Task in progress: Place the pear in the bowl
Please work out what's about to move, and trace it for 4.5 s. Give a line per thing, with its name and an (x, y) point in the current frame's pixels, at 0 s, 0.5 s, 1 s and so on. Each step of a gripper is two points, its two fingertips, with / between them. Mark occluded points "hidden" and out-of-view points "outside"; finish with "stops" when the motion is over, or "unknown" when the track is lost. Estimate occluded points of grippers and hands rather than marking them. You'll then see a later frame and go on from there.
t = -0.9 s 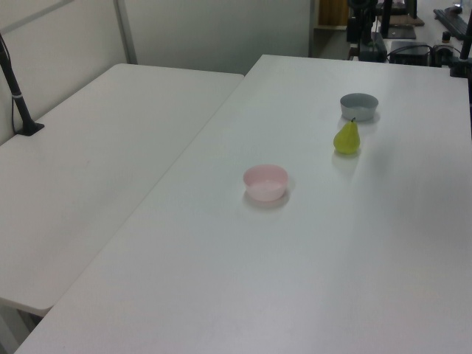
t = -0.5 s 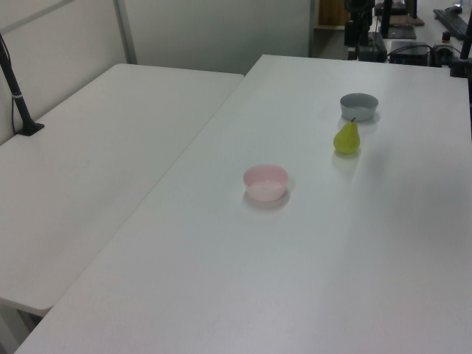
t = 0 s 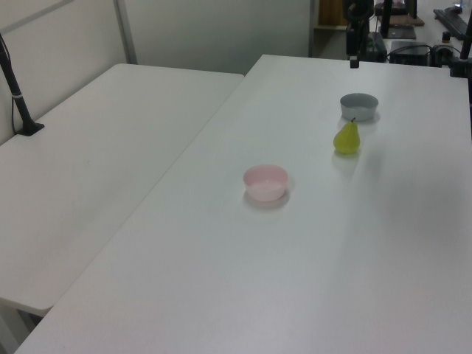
yellow-green pear: (347, 139) (347, 139) (347, 139) (346, 139) (344, 118) (328, 92) (283, 119) (263, 156) (267, 176) (266, 179)
gripper: (362, 55)/(355, 69) (353, 99)/(349, 114) (354, 121)/(352, 138) (351, 134)/(349, 151) (348, 123)/(347, 138) (337, 84)/(331, 98) (288, 119)/(278, 133) (271, 156)/(260, 172) (275, 172)/(265, 189) (271, 163)/(259, 182)

